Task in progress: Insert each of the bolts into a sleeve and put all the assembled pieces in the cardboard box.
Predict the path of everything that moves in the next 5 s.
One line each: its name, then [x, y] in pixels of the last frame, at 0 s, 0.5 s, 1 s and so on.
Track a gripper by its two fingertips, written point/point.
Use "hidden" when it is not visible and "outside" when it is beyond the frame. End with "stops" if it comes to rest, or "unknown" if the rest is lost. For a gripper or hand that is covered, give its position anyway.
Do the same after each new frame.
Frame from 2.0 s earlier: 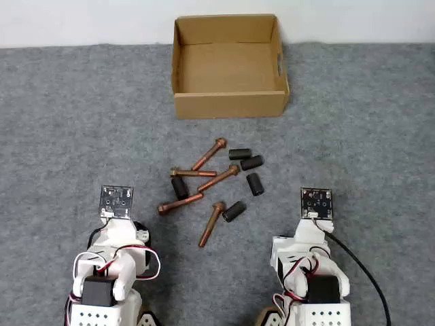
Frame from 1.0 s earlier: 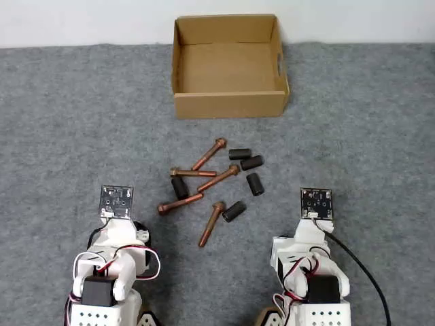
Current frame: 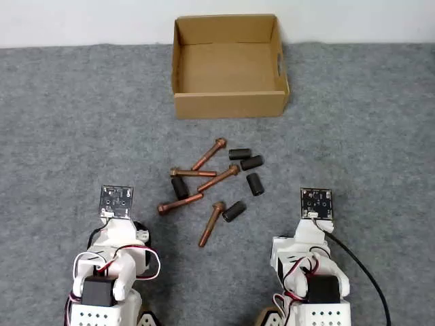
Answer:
right gripper: [288, 238]/[281, 238] [288, 238]/[281, 238] [288, 238]/[281, 238] [288, 238]/[281, 238] [288, 238]/[281, 238] [288, 238]/[281, 238] [285, 238]/[278, 238] [283, 238]/[277, 238] [285, 222]/[279, 223] [295, 201]/[285, 202] [271, 184]/[256, 188]

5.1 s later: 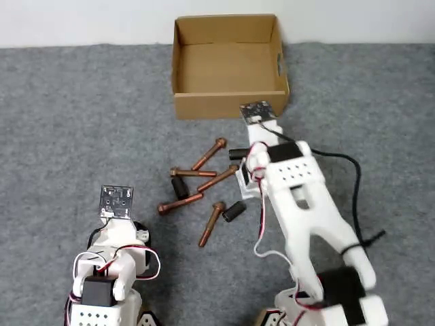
black sleeve: hidden hidden [255, 184] [264, 183] [300, 191] [330, 217] hidden hidden hidden hidden [330, 225]
left gripper: [130, 224]/[137, 224] [130, 224]/[137, 224] [130, 224]/[137, 224] [130, 224]/[137, 224] [130, 224]/[137, 224] [130, 224]/[137, 224] [130, 215]/[137, 215] [126, 191]/[132, 191] [131, 170]/[138, 170] [185, 180]/[193, 184] [207, 173]/[222, 182]
right gripper: [265, 181]/[249, 185] [263, 181]/[245, 186] [262, 181]/[242, 187] [271, 181]/[257, 184] [307, 189]/[292, 189] [338, 217]/[323, 213] [335, 242]/[322, 235] [334, 249]/[322, 242] [334, 246]/[321, 240] [334, 232]/[321, 227] [339, 226]/[324, 226]

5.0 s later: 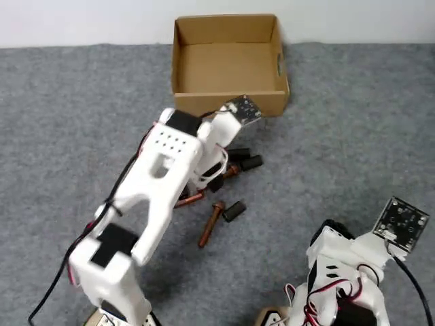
black sleeve: [330, 225] [330, 225] [330, 225] [330, 225] [319, 221] [293, 211] [259, 216] [240, 215] [221, 214] stops
copper bolt: [220, 177] [220, 177] hidden hidden hidden hidden [196, 162] [203, 163] [209, 165] [208, 170] [208, 171]
left gripper: [207, 173]/[222, 182] [213, 167]/[228, 176] [222, 168]/[231, 176] [232, 154]/[239, 161] [224, 150]/[232, 156] [196, 157]/[205, 162] [191, 156]/[201, 158] [197, 156]/[209, 158] [203, 156]/[216, 158] [201, 162]/[215, 164] [201, 163]/[215, 165]
right gripper: [339, 226]/[324, 226] [339, 226]/[324, 226] [339, 226]/[324, 226] [339, 226]/[324, 226] [329, 221]/[312, 222] [300, 208]/[283, 208] [267, 213]/[249, 217] [248, 210]/[231, 216] [228, 206]/[213, 216] stops

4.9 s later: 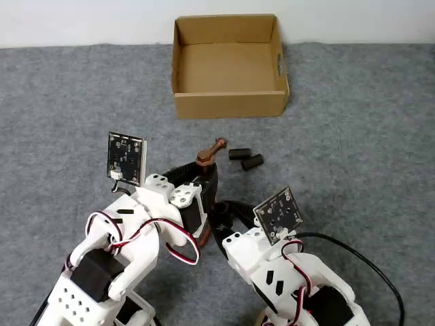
black sleeve: [222, 213] [222, 213] [222, 213] [221, 214] [219, 215] [222, 217] [237, 210] [254, 210] hidden hidden hidden
copper bolt: [207, 172] [212, 170] [213, 176] [211, 184] [215, 208] [222, 214] [239, 206] [255, 206] [258, 143] [262, 81] [252, 61]
left gripper: [200, 164]/[213, 166] [206, 161]/[221, 163] [205, 168]/[221, 170] [204, 176]/[219, 177] [205, 202]/[223, 207] [207, 200]/[235, 218] [154, 164]/[162, 164] [121, 191]/[128, 193] [122, 195]/[128, 197] [122, 199]/[129, 200] [122, 200]/[129, 201]
right gripper: [229, 204]/[213, 215] [229, 204]/[213, 216] [229, 205]/[213, 216] [229, 205]/[213, 216] [227, 206]/[212, 217] [230, 205]/[214, 216] [248, 199]/[228, 211] [264, 203]/[245, 207] [266, 141]/[248, 144] [269, 79]/[252, 81] [259, 65]/[243, 68]

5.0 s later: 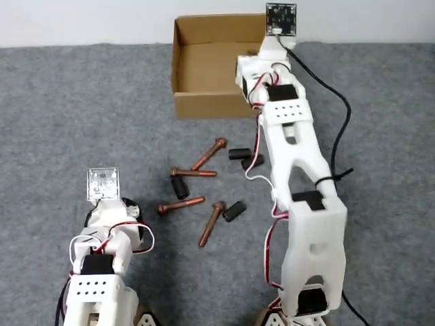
copper bolt: [252, 61] [247, 68] hidden hidden hidden [254, 91] stops
left gripper: [122, 200]/[129, 201] [122, 200]/[129, 201] [122, 200]/[129, 201] [122, 200]/[128, 201] [122, 200]/[128, 201] [122, 200]/[128, 201] [122, 200]/[128, 201] [122, 200]/[128, 201] [124, 200]/[131, 202] [135, 202]/[143, 204] [146, 204]/[155, 207]
right gripper: [259, 65]/[243, 68] [256, 73]/[241, 76] [257, 80]/[241, 82] [266, 97]/[249, 100] [262, 125]/[245, 133] [257, 147]/[244, 160] [253, 155]/[245, 173] [252, 158]/[245, 177] [258, 170]/[251, 182] [282, 187]/[272, 194] [306, 205]/[293, 206]

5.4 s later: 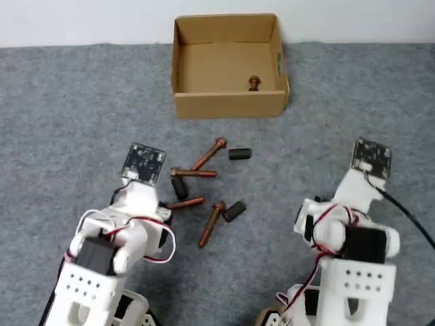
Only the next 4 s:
black sleeve: hidden [324, 214] [324, 214] [324, 214] [324, 214] [324, 214] [324, 214] [324, 214] [296, 209]
copper bolt: [212, 223] [212, 223] [212, 223] [217, 225] [220, 226] [219, 226] [215, 225] [218, 216] [187, 188]
black sleeve: [234, 211] [234, 211] [234, 211] [238, 215] [240, 218] stops
left gripper: [155, 206]/[165, 209] [185, 204]/[201, 210] [203, 209]/[222, 215] [213, 211]/[231, 218] [220, 213]/[237, 221] [218, 214]/[236, 222] [215, 215]/[226, 220] [218, 203]/[227, 206] [182, 180]/[194, 182]
right gripper: [325, 219]/[310, 215] [328, 223]/[311, 218] [329, 225]/[311, 219] [329, 225]/[311, 219] [329, 225]/[311, 219] [329, 225]/[311, 219] [329, 225]/[311, 219] [329, 225]/[311, 219] [303, 217]/[286, 216]

